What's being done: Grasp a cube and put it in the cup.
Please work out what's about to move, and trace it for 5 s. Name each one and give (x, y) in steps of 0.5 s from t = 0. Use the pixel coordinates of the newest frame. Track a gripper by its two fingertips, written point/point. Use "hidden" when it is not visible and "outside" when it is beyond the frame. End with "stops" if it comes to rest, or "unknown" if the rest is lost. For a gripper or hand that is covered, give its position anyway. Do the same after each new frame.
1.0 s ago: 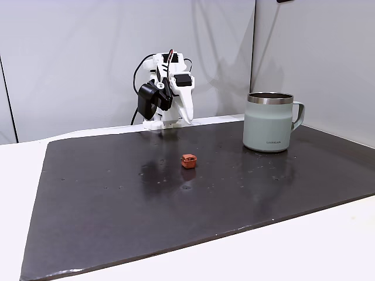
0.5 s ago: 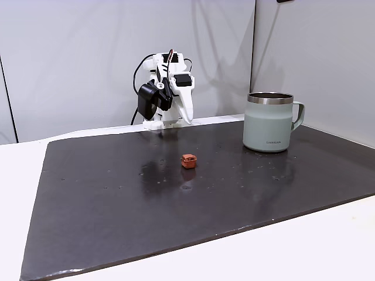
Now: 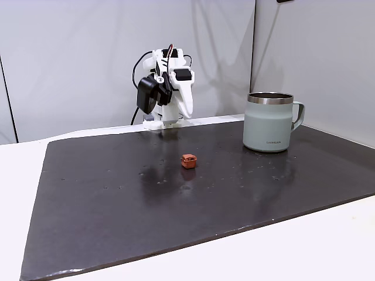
white robot gripper: (190, 115)/(189, 118) (192, 89)/(190, 92) (187, 96)/(185, 98) (187, 114)/(183, 115) (196, 117)/(185, 118) (198, 129)/(183, 126) (195, 151)/(181, 142) (195, 162)/(181, 152) (195, 173)/(182, 161) (193, 170)/(183, 161) (189, 166)/(182, 159)

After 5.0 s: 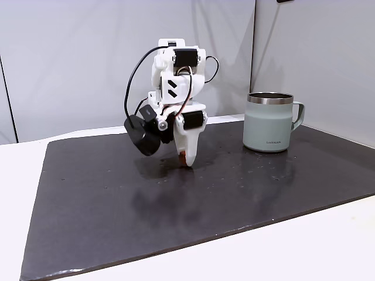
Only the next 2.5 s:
small red-orange cube: (186, 159) (187, 100) (187, 59) (246, 61) (256, 72) (267, 83)
white robot gripper: (189, 166)/(182, 159) (192, 106)/(183, 101) (190, 60)/(183, 61) (253, 63)/(239, 65) (265, 74)/(249, 75) (276, 86)/(260, 85)

